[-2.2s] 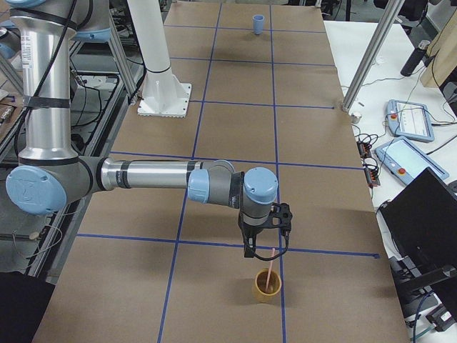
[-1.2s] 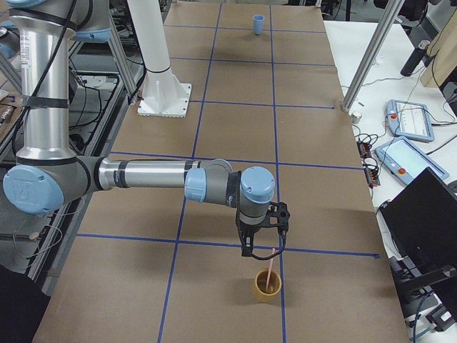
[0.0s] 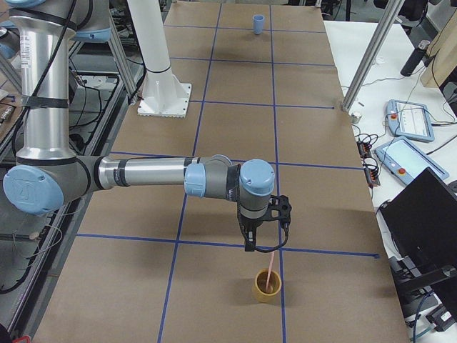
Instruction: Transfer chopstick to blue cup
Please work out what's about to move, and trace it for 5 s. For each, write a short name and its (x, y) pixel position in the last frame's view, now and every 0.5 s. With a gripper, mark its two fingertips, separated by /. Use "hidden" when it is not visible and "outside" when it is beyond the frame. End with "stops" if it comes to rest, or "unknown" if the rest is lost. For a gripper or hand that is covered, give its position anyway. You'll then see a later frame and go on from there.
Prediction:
blue cup: (258, 24) (258, 24) (258, 24) (258, 24) (258, 24) (258, 24) (259, 24) (262, 24) (265, 38) (269, 57) (272, 74)
robot's left gripper: outside/(260, 2) outside/(262, 4) (264, 5)/(263, 11) (262, 11)/(261, 16) (259, 15)/(258, 20) (256, 18)/(255, 23) (255, 21)/(255, 24) (258, 22)/(258, 23) (276, 16)/(276, 16) (278, 40)/(278, 40) (269, 69)/(269, 69)

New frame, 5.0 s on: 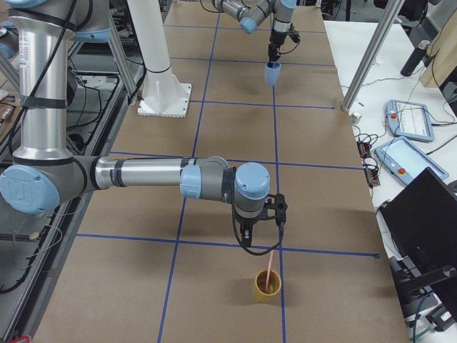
blue cup: (272, 74) (269, 85) (266, 94) stops
robot's left gripper: (269, 67)/(269, 68) (265, 86)/(265, 87) (261, 90)/(262, 90) (260, 87)/(262, 91) (269, 70)/(274, 77) (272, 64)/(277, 72) (270, 63)/(275, 70) stops
robot's right gripper: (245, 215)/(245, 241) (244, 215)/(244, 241) (244, 215)/(244, 241) (244, 216)/(244, 242) (243, 217)/(243, 244) (249, 226)/(245, 253) (264, 226)/(251, 250) (281, 223)/(261, 241) (303, 225)/(278, 238) (305, 240)/(279, 249) (300, 251)/(273, 259)

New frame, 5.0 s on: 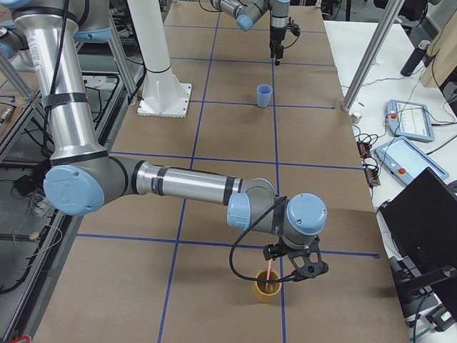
robot's right gripper: (300, 251)/(273, 259) (294, 252)/(268, 259) (293, 249)/(266, 257) (293, 247)/(267, 255) (291, 245)/(268, 252) (285, 247)/(272, 251) (278, 250)/(273, 252) (278, 251)/(271, 253) (278, 254)/(271, 256) stops

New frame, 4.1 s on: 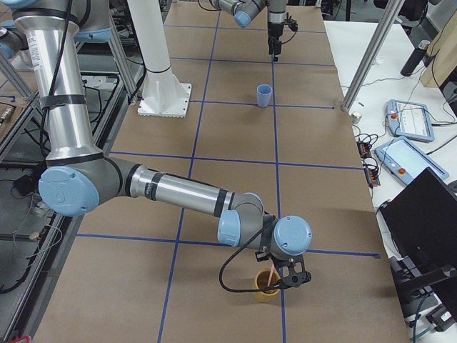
pink chopstick: (271, 274) (273, 276) (275, 277) (276, 279) (274, 288) (272, 292) (282, 284) (295, 273) (308, 262) (316, 212) (317, 162)
yellow-brown cup: (267, 285) (272, 288) (276, 291) (280, 294) (277, 301) (277, 305) (279, 308) (280, 310) stops
robot's left gripper: (270, 58)/(274, 64) (270, 58)/(274, 64) (270, 58)/(274, 64) (270, 58)/(274, 64) (270, 58)/(274, 64) (270, 58)/(275, 64) (270, 58)/(275, 64) (270, 58)/(274, 64) (270, 59)/(274, 65) (275, 54)/(279, 60) (282, 41)/(287, 46)
robot's right gripper: (278, 254)/(271, 256) (276, 256)/(273, 257) (275, 257)/(272, 258) (270, 261)/(268, 262) (269, 266)/(266, 267) (270, 271)/(267, 271) (274, 274)/(271, 274) (288, 259)/(285, 259) (301, 230)/(297, 230) (305, 176)/(302, 177) (307, 123)/(304, 125)

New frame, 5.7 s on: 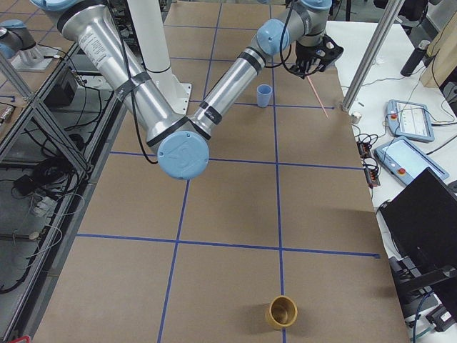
pink chopstick: (317, 96) (293, 84) (269, 72) (257, 68) (257, 72) (257, 76) (258, 79) (258, 82) hidden hidden hidden
robot's left gripper: (288, 24)/(292, 28) (288, 21)/(291, 25) (286, 21)/(289, 26) (286, 22)/(289, 26) (286, 22)/(289, 27) (286, 22)/(289, 27) (286, 22)/(289, 27) (286, 22)/(289, 27) (287, 20)/(290, 25) (290, 7)/(291, 12) outside/(284, 1)
robot's right gripper: (296, 62)/(295, 63) (272, 51)/(270, 53) (253, 49)/(251, 50) (244, 55)/(243, 56) (245, 59)/(244, 61) (247, 63)/(246, 64) (248, 67)/(247, 68) (251, 65)/(246, 70) (268, 55)/(258, 67) (283, 81)/(278, 96) (277, 135)/(279, 152)

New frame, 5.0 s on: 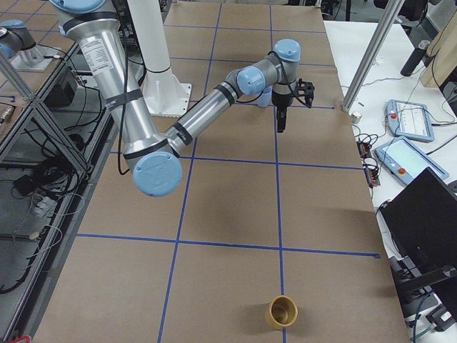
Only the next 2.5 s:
robot's left gripper: outside/(285, 1) outside outside stops
robot's right gripper: (277, 131)/(279, 148) (265, 185)/(266, 207) (256, 208)/(255, 232) (249, 232)/(246, 258) (247, 238)/(244, 264) (252, 234)/(249, 260)

